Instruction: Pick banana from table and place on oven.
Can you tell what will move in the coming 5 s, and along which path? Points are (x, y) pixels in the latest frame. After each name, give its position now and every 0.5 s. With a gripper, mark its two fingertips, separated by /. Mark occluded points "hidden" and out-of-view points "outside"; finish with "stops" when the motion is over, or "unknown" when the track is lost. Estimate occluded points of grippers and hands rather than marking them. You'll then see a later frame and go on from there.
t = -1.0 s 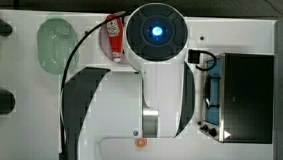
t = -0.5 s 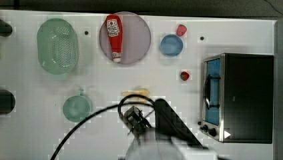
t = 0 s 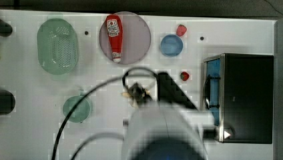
peeled toy banana: (138, 95) (138, 95) hidden hidden hidden hidden hidden (173, 76) (220, 85) (243, 98) hidden
gripper: (162, 118)/(141, 92) (152, 106)/(138, 89) (150, 100)/(138, 84) (146, 101)/(136, 86) (140, 101)/(133, 91) (140, 99)/(136, 94) (145, 91)/(141, 85) (171, 73)/(166, 63) (225, 91)/(221, 81) (264, 107)/(258, 99) (259, 108)/(245, 95)

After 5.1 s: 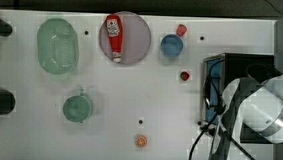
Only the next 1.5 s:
gripper: (260, 107)/(242, 92) (274, 105)/(248, 88) (234, 93)/(209, 67) (150, 91)/(129, 68)

